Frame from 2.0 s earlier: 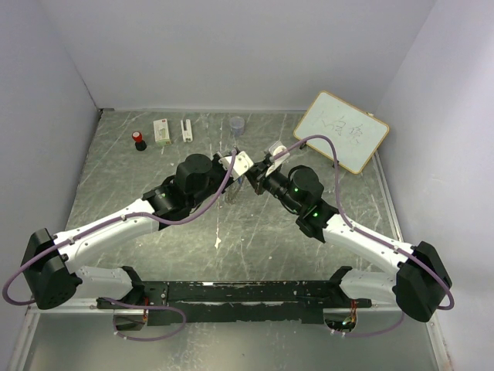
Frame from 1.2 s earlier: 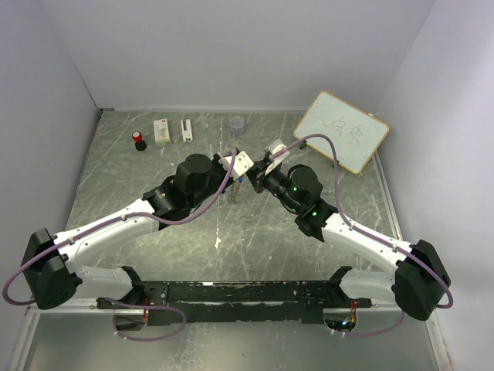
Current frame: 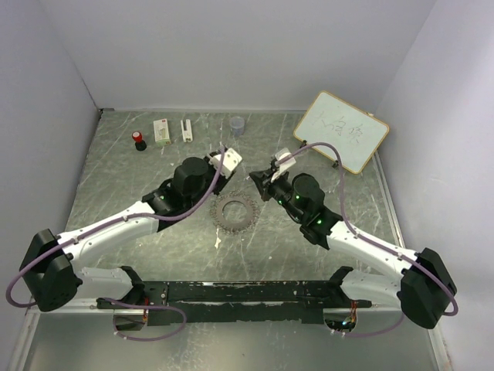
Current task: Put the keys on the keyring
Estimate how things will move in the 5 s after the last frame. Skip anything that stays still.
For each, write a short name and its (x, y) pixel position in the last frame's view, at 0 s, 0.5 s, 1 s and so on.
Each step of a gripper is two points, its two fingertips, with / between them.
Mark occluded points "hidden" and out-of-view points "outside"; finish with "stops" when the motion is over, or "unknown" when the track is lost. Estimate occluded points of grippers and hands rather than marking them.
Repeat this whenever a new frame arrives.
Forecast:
metal disc with keyrings: (235, 212) (235, 212) (235, 212) (235, 212) (235, 212) (233, 212) (236, 211) (246, 198) (250, 179) (245, 188) (242, 195)
blue-headed key: hidden hidden hidden hidden hidden hidden hidden (226, 204) (233, 196) (241, 213) (244, 225)
robot's left gripper: (221, 163)/(229, 170) (202, 159)/(225, 173) (201, 162)/(224, 173) (188, 161)/(213, 169) (185, 163)/(209, 170) (185, 163)/(210, 170) (185, 163)/(210, 170) (188, 165)/(211, 173) (196, 164)/(218, 177) (199, 163)/(220, 178) (202, 161)/(222, 178)
robot's right gripper: (250, 173)/(251, 172) (277, 189)/(278, 189) (264, 193)/(278, 191) (228, 193)/(246, 183) (232, 191)/(246, 186) (234, 194)/(239, 193) (238, 190)/(239, 190) (250, 180)/(251, 179) (253, 167)/(254, 166) (250, 169)/(250, 168) (247, 175)/(247, 174)

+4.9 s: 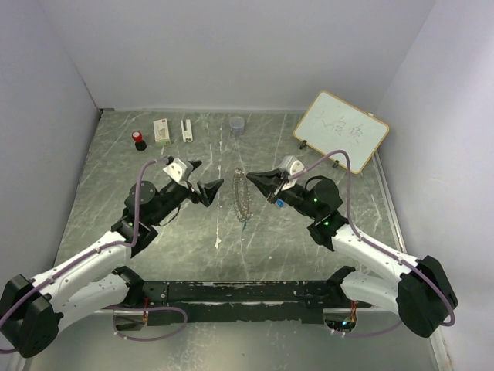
metal disc with keyrings: (242, 196) (241, 194) (241, 192) (241, 191) (241, 189) (241, 188) (240, 186) (240, 184) (240, 183) stops
blue-headed key: (244, 226) (244, 223) (243, 221) (243, 219) (243, 217) (243, 214) (243, 212) (242, 210) (242, 208) (242, 205) (242, 203)
robot's left gripper: (201, 161)/(221, 178) (204, 160)/(223, 179) (212, 163)/(229, 184) (230, 174)/(240, 196) (239, 182)/(239, 183) (239, 172)/(239, 172) (239, 188)/(239, 188) (237, 196)/(237, 197) stops
robot's right gripper: (247, 174)/(248, 173) (250, 172)/(251, 171) (254, 167)/(255, 166) (258, 166)/(259, 165) (260, 165)/(261, 164) (261, 172)/(273, 162) (260, 184)/(275, 167) (249, 197)/(259, 179) (243, 199)/(250, 182) (242, 196)/(245, 186) (239, 193)/(239, 192)

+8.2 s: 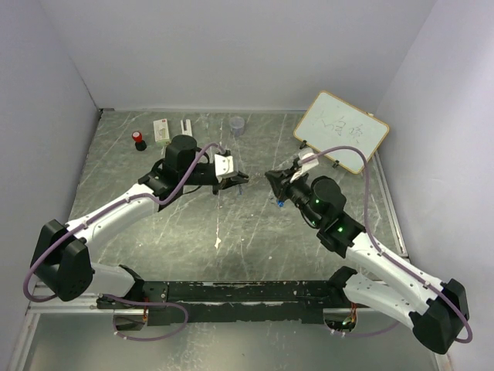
metal disc with keyrings: (239, 169) (240, 171) (242, 173) (244, 175) (246, 177) (248, 179) (249, 181) (251, 183) (253, 185) (255, 187) (257, 189)
robot's left gripper: (248, 180)/(248, 180) (246, 187)/(246, 187) (247, 185)/(247, 185) (247, 187)/(247, 187) (245, 188)/(245, 188) (246, 177)/(246, 192) (245, 176)/(245, 189) (240, 179)/(243, 194) (243, 175)/(246, 189) (241, 174)/(246, 188) (240, 181)/(246, 196)
robot's right gripper: (266, 172)/(268, 171) (276, 167)/(287, 162) (252, 187)/(268, 171) (252, 190)/(267, 173) (252, 187)/(253, 185) (256, 181)/(259, 178) (259, 179)/(262, 175) stops

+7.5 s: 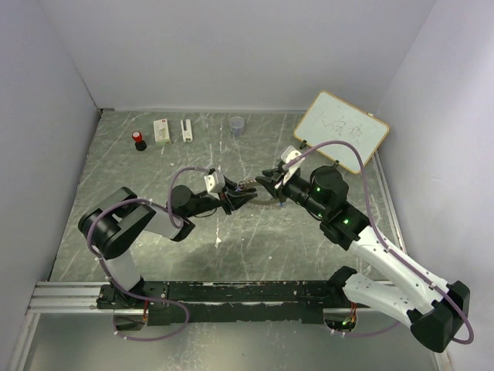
metal disc with keyrings: (260, 193) (255, 192) (250, 191) (247, 195) (245, 200) (245, 202) (246, 202) (247, 202) stops
robot's left gripper: (257, 192)/(258, 195) (253, 190)/(254, 193) (245, 185)/(246, 188) (240, 194)/(240, 196) (241, 193)/(242, 196) (243, 194)/(243, 197) (248, 196)/(248, 199) stops
robot's right gripper: (259, 175)/(262, 171) (261, 173)/(265, 169) (262, 179)/(278, 167) (263, 183)/(280, 168) (250, 197)/(263, 178) (244, 196)/(255, 175) (249, 191)/(263, 173) (257, 178)/(275, 162) (261, 174)/(281, 159) (253, 188)/(268, 169) (249, 196)/(258, 181)

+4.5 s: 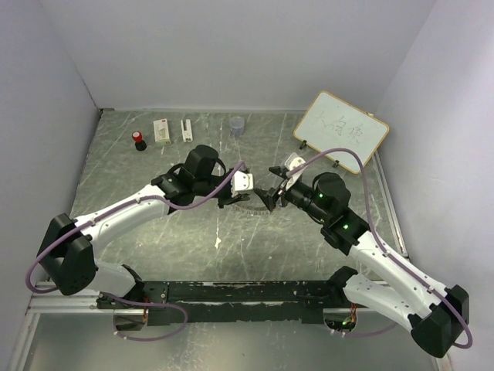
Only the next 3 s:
metal disc with keyrings: (250, 202) (251, 203) (254, 204) (265, 202) (273, 200) (281, 198) (280, 195)
blue-headed key: hidden hidden hidden (257, 199) (268, 201) (279, 203) hidden
robot's left gripper: (249, 196)/(250, 198) (249, 198)/(249, 201) (247, 199)/(247, 201) (235, 173)/(240, 190) (226, 174)/(238, 194) (237, 179)/(248, 199) (254, 185)/(263, 205)
robot's right gripper: (253, 187)/(268, 168) (249, 196)/(258, 181) (248, 196)/(251, 191) (257, 186)/(260, 181) (264, 176)/(267, 172) (260, 170)/(264, 166) (258, 164)/(262, 160)

